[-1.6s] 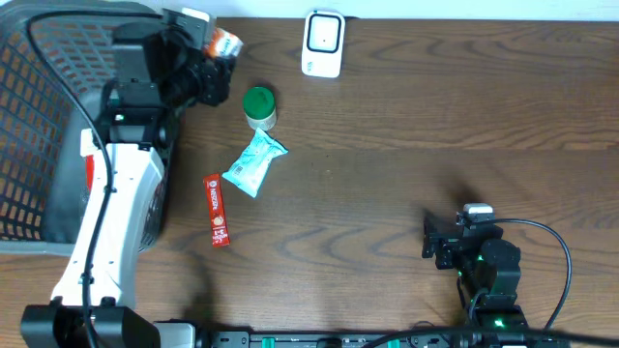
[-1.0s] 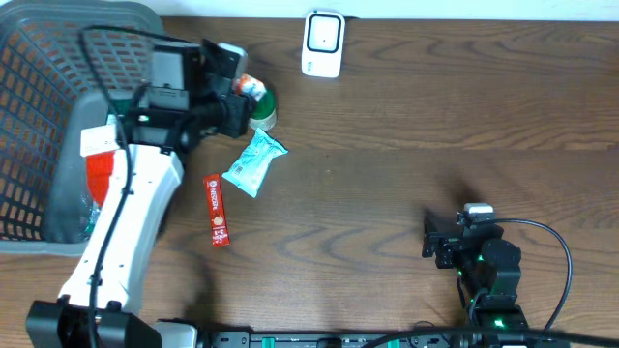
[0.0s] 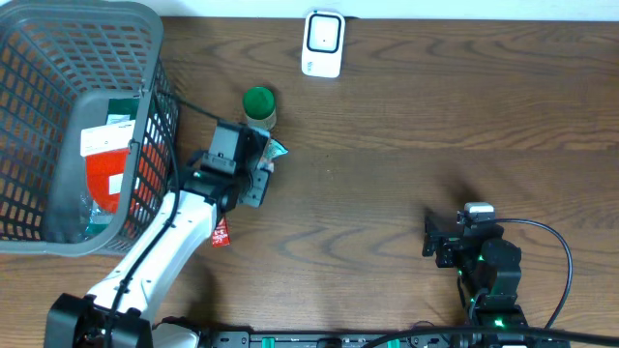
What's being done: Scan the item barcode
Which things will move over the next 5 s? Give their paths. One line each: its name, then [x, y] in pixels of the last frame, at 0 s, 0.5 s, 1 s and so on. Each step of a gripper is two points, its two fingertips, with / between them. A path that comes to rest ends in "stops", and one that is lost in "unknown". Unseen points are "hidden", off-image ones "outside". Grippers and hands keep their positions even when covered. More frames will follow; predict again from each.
small orange packet: [258, 162] hidden hidden hidden hidden [229, 176] stops
robot's left gripper: [240, 173]/[263, 182] [221, 174]/[250, 176] [216, 181]/[253, 183] [211, 156]/[253, 157] [172, 103]/[229, 105] [44, 58]/[120, 42] outside/[55, 72] [52, 143]/[103, 127] [86, 179]/[133, 160] [89, 188]/[135, 168] [51, 151]/[102, 136]

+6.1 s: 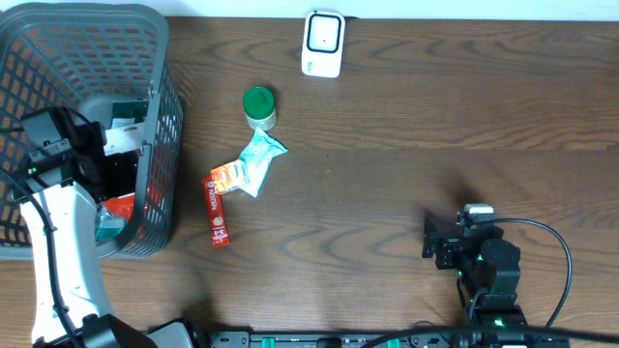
robot's left gripper: [90, 185]/[138, 174] [100, 210]/[145, 191] [93, 221]/[140, 201] [98, 232]/[142, 213] [109, 238]/[147, 221] [123, 229]/[131, 225] [126, 227]/[128, 226] [127, 224]/[128, 223] [111, 206]/[113, 205] [105, 222]/[143, 203] [110, 234]/[149, 216]

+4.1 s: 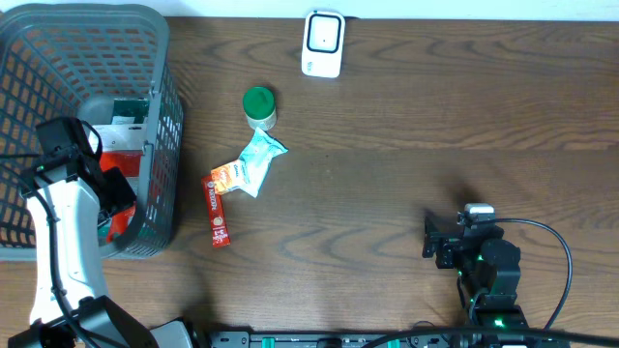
red package with white header: [119, 180] [119, 180] [118, 179] [115, 178] [113, 178] [114, 178] [114, 178] [114, 178] [114, 177] [110, 173] [103, 170]
robot's left gripper: [100, 212]/[124, 200] [107, 223]/[146, 204] [110, 234]/[149, 217] [109, 230]/[137, 218] [116, 225]/[117, 225] [120, 222]/[121, 221] [90, 205]/[113, 191] [115, 212]/[151, 197] [114, 200]/[156, 195] [108, 188]/[151, 187] [109, 189]/[151, 189]

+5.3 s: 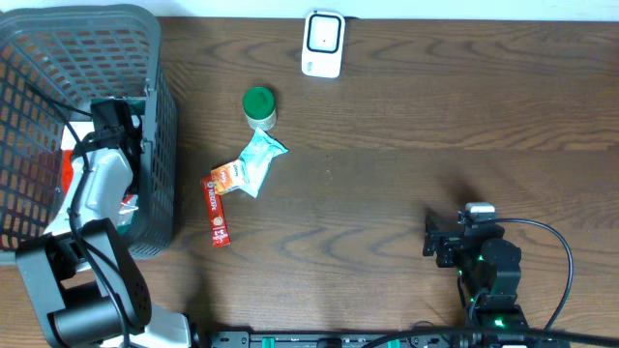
robot's left gripper: [119, 184]/[139, 184] [115, 180]/[135, 179] [92, 166]/[122, 164] [96, 185]/[141, 185] [101, 191]/[146, 194] [127, 182]/[169, 190] [109, 188]/[152, 192] [95, 188]/[139, 193] [81, 175]/[127, 179] [42, 181]/[90, 181] [41, 190]/[70, 187]

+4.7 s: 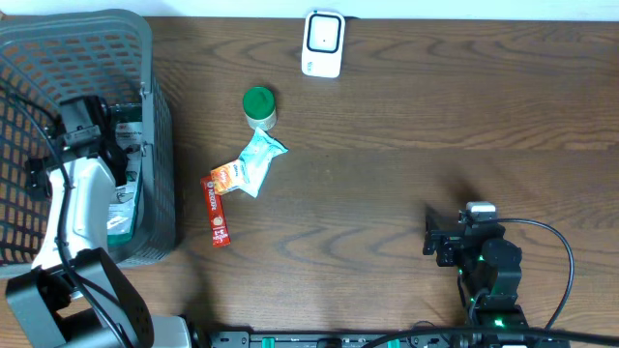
robot's left gripper: [30, 189]/[79, 186] [48, 189]/[70, 187] [57, 183]/[72, 180] [21, 168]/[40, 160] [75, 179]/[114, 172] [106, 181]/[147, 176] [115, 185]/[155, 181] [119, 184]/[161, 183] [122, 181]/[165, 184] [91, 181]/[137, 185] [73, 174]/[120, 175]

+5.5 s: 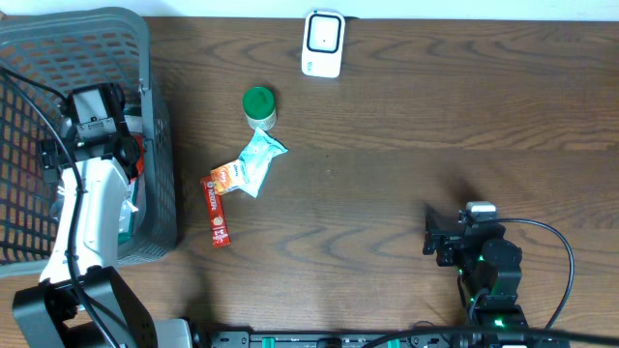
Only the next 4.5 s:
red package with white header: [103, 155] [103, 155] [103, 155] [103, 155] [102, 155] [99, 158] hidden hidden hidden [74, 145]
robot's left gripper: [45, 162]/[95, 158] [77, 174]/[127, 170] [104, 177]/[151, 174] [106, 176]/[152, 174] [108, 179]/[153, 180] [87, 182]/[134, 183] [61, 162]/[111, 158] [48, 173]/[99, 167] [29, 188]/[80, 177] [39, 183]/[89, 172]

